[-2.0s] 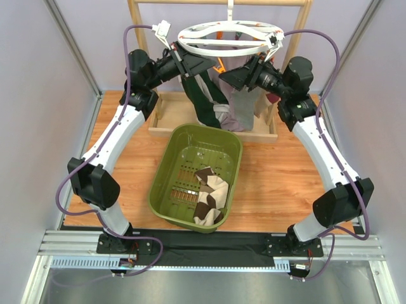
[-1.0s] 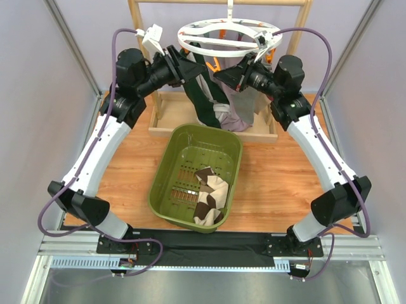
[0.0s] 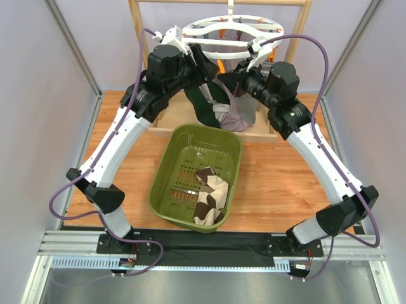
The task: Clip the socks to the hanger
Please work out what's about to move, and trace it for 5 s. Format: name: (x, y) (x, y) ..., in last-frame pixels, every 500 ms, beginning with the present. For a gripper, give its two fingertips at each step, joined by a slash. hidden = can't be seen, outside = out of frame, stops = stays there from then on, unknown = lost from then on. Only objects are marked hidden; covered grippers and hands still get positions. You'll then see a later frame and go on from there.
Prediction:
robot's left gripper: (204, 73)/(218, 68) (206, 75)/(219, 69) (204, 74)/(217, 68) (210, 69)/(222, 63) (213, 70)/(223, 65) (217, 64)/(223, 61) (218, 64)/(223, 62) (217, 66)/(221, 65) (204, 65)/(209, 64) (202, 66)/(206, 66) (198, 65)/(203, 64)
robot's right gripper: (220, 75)/(221, 75) (220, 76)/(221, 76) (220, 76)/(221, 76) (220, 77)/(220, 76) (220, 77)/(220, 77) (220, 76)/(220, 75) (215, 87)/(234, 79) (224, 132)/(236, 124) (195, 174)/(207, 166) (203, 175)/(203, 175) (198, 144)/(198, 144)

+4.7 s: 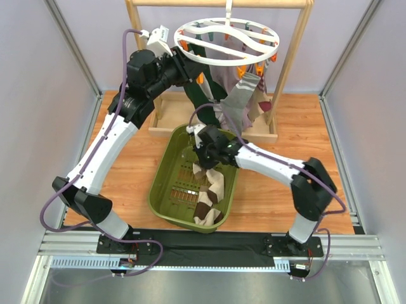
brown and cream striped sock: (212, 181) (211, 178) (210, 175) (209, 172) (212, 164) (220, 150) (219, 141) (217, 131) (217, 122) stops
robot's left gripper: (199, 66)/(204, 65) (199, 66)/(203, 64) (200, 67)/(204, 66) (201, 67)/(205, 66) (201, 69)/(205, 68) (199, 71)/(202, 69) (203, 70)/(206, 69) (205, 70)/(207, 68) stops
robot's right gripper: (201, 165)/(201, 165) (199, 149)/(199, 149) (200, 170)/(214, 163) (195, 163)/(208, 152) (196, 160)/(196, 160) (218, 117)/(218, 117) (207, 110)/(207, 110) (204, 106)/(204, 106) (205, 97)/(205, 97) (205, 95)/(205, 95) (207, 93)/(207, 93)

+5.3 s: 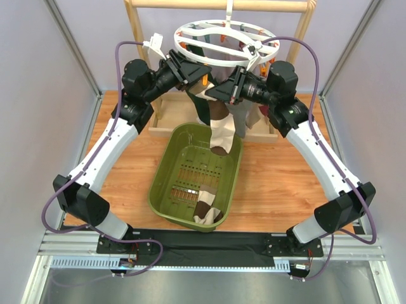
brown and cream striped sock: (218, 120) (215, 116) (205, 105) (202, 105) (196, 101) (185, 90) (198, 99) (197, 97) (193, 96) (196, 97) (177, 79)
white round clip hanger: (226, 43) (227, 42) (229, 44) (228, 43) (225, 43) (222, 41) (226, 42) (226, 42) (225, 42) (225, 42) (216, 40)
robot's left gripper: (208, 71)/(211, 67) (198, 83)/(210, 74) (161, 103)/(178, 98) (159, 129)/(175, 126) (161, 144)/(176, 140) (171, 144)/(184, 142) (194, 129)/(207, 128) (191, 128)/(205, 127) (157, 129)/(173, 127) (161, 136)/(177, 133) (167, 138)/(181, 135)
robot's right gripper: (206, 91)/(207, 91) (204, 96)/(214, 96) (249, 103)/(271, 100) (269, 92)/(281, 94) (210, 104)/(223, 100) (221, 103)/(241, 97) (284, 79)/(308, 84) (274, 70)/(293, 72) (259, 71)/(276, 69) (254, 68)/(256, 67) (212, 86)/(212, 85)

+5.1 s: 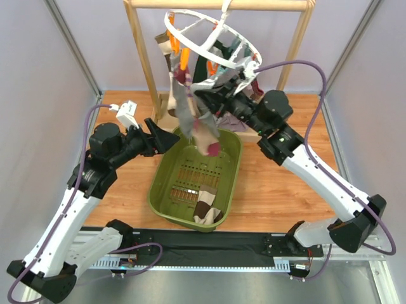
brown and cream striped sock: (171, 74) (193, 47) (189, 54) (187, 59) (189, 62) (188, 62) (187, 61) (186, 61) (186, 63) stops
robot's left gripper: (165, 139)/(178, 136) (171, 120)/(186, 129) (191, 112)/(202, 117) (193, 113)/(210, 120) (188, 81)/(200, 85) (204, 76)/(209, 80) (212, 77)/(217, 82) (218, 77)/(220, 79) (216, 83)/(218, 84) stops
robot's right gripper: (196, 90)/(197, 89) (180, 98)/(181, 97) (181, 97)/(184, 96) (216, 97)/(238, 96) (226, 91)/(245, 85) (222, 92)/(240, 85) (221, 93)/(239, 86) (222, 89)/(237, 84) (208, 84)/(220, 84) (209, 80)/(219, 80) (209, 77)/(215, 77)

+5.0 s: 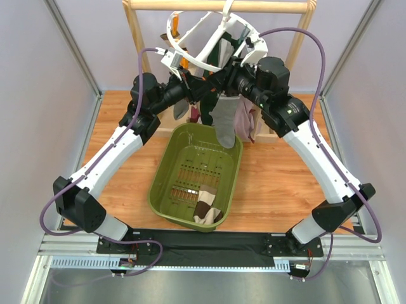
robot's left gripper: (214, 83)/(215, 84) (212, 82)/(214, 83) (210, 89)/(219, 95) (208, 83)/(213, 85) (208, 81)/(211, 82) (209, 82)/(211, 83) (209, 83)/(212, 84) (209, 82)/(211, 84) (181, 84)/(199, 89) (160, 124)/(175, 126) (177, 157)/(193, 160)
robot's right gripper: (209, 77)/(215, 77) (210, 75)/(211, 75) (209, 75)/(209, 75) (209, 75)/(209, 75) (206, 74)/(216, 76) (202, 70)/(213, 71) (202, 75)/(213, 76) (201, 73)/(209, 74) (207, 74)/(207, 74) (211, 82)/(211, 82) (213, 83)/(213, 83)

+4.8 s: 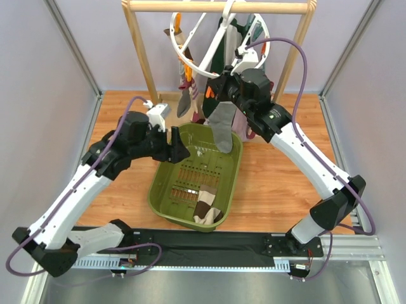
brown and cream striped sock: (183, 59) (180, 66) (179, 67) (178, 69) (178, 70) (178, 70) (178, 68) (178, 69) stops
brown and cream striped sock: (207, 207) (207, 207) (206, 208) (206, 208) (206, 208) (207, 208) (207, 209) (210, 210) (203, 198) (196, 166) (211, 143)
white round clip hanger: (220, 41) (221, 41) (220, 41) (220, 41) (220, 41) (220, 41) (220, 41) (220, 41) (220, 42) (217, 46) (216, 49)
robot's left gripper: (174, 150)/(189, 153) (191, 188)/(200, 189) (204, 192)/(213, 193) (195, 193)/(208, 195) (201, 201)/(209, 202) (205, 192)/(205, 192) (201, 192)/(212, 195) (205, 202)/(205, 202) (205, 177)/(205, 177) (198, 158)/(198, 158) (209, 129)/(209, 129)
robot's right gripper: (211, 83)/(211, 83) (216, 84)/(217, 84) (217, 83)/(218, 83) (219, 83)/(219, 83) (218, 83)/(219, 83) (218, 84)/(219, 84) (218, 84)/(218, 84) (218, 84)/(218, 84) (217, 85)/(218, 85) (212, 88)/(212, 88) (211, 91)/(211, 91)

